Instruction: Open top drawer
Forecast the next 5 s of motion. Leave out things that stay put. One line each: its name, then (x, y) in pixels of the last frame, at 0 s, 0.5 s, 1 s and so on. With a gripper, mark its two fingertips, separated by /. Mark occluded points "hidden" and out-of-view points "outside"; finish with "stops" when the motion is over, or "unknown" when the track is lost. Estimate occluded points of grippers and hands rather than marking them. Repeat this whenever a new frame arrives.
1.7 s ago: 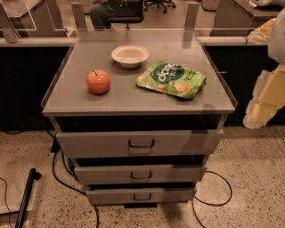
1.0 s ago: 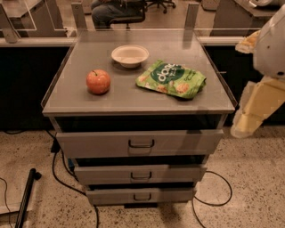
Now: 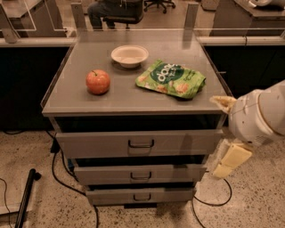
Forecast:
grey drawer with black handle: (140, 139) (140, 139) (140, 139) (140, 139) (140, 139) (140, 139) (140, 139) (140, 139) (140, 143) (140, 149) (140, 152)
robot gripper: (211, 99)/(215, 177) (209, 103)/(208, 176) (205, 108)/(202, 178) (193, 118)/(193, 183) (182, 124)/(184, 185) (180, 122)/(181, 179) (180, 123)/(179, 177) (179, 125)/(177, 176) (178, 131)/(176, 167) (176, 140)/(175, 157) (176, 145)/(176, 156)

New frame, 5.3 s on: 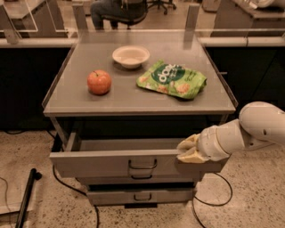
grey drawer with black handle: (141, 154) (140, 155) (140, 154) (140, 154) (141, 155) (141, 161) (141, 165) stops
robot gripper: (177, 147)/(177, 157) (177, 149)/(177, 159) (178, 146)/(177, 162) (179, 144)/(178, 164) (180, 149)/(180, 159) (183, 158)/(183, 169) (186, 165)/(185, 176) (186, 167)/(186, 178) (186, 166)/(185, 177) (187, 163)/(186, 178) (189, 166)/(188, 181)

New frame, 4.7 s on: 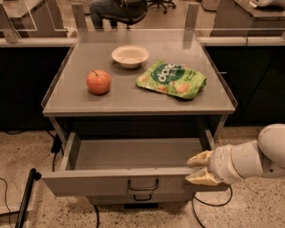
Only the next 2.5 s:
grey drawer with black handle: (141, 165) (141, 168) (142, 170) stops
robot gripper: (187, 163)/(186, 178) (191, 168)/(190, 182) (194, 174)/(194, 186) (197, 177)/(196, 188) stops

